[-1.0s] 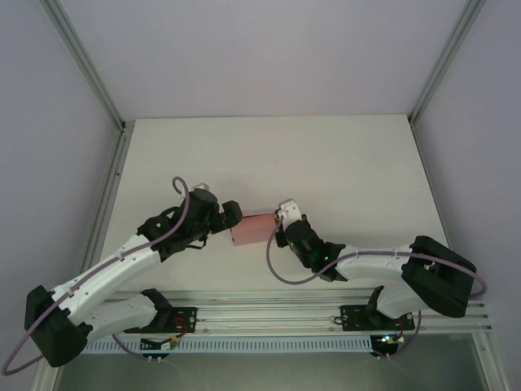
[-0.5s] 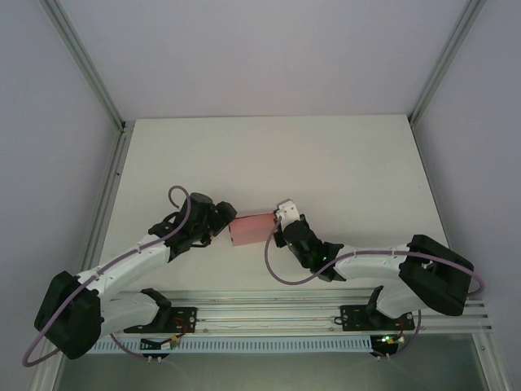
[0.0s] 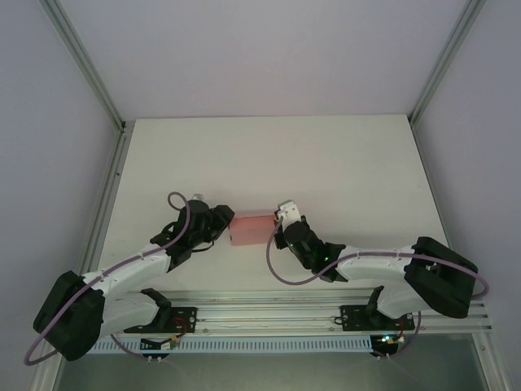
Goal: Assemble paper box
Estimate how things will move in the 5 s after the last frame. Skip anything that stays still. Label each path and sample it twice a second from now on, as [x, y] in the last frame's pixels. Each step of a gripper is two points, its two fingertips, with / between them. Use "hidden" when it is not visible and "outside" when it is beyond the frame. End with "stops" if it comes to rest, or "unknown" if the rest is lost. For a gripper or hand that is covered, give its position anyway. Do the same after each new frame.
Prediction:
robot's left gripper: [228, 217]/[233, 211] [229, 218]/[233, 215] [229, 219]/[234, 215] [230, 220]/[235, 217] [230, 220]/[233, 218] [233, 219]/[236, 218] [237, 218]/[239, 218] [234, 221]/[241, 221] [218, 217]/[244, 217] [189, 204]/[217, 196] [180, 204]/[208, 193]
robot's right gripper: [281, 214]/[281, 214] [278, 223]/[289, 218] [275, 208]/[295, 203] [279, 216]/[294, 215] [279, 215]/[290, 215] [281, 215]/[290, 215] [283, 217]/[290, 217] [282, 217]/[290, 216] [276, 212]/[296, 208] [256, 230]/[266, 201] [258, 236]/[258, 217]

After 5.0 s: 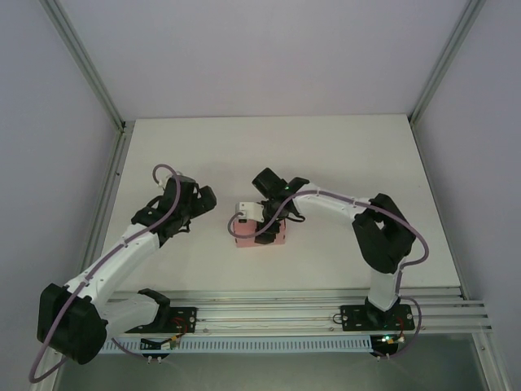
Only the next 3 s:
pink paper box: [260, 232] [264, 215] [263, 208] [260, 213] stops
robot's left gripper: [180, 204]/[208, 193] [171, 216]/[197, 203] [164, 228]/[189, 215] [169, 233]/[193, 220] [162, 230]/[189, 217] [150, 201]/[179, 193] [160, 192]/[187, 188]
robot's right gripper: [258, 235]/[258, 218] [262, 212]/[264, 201] [260, 210]/[261, 197] [261, 232]/[270, 205] [306, 186]/[336, 179] [341, 192]/[369, 194] [345, 187]/[372, 190]

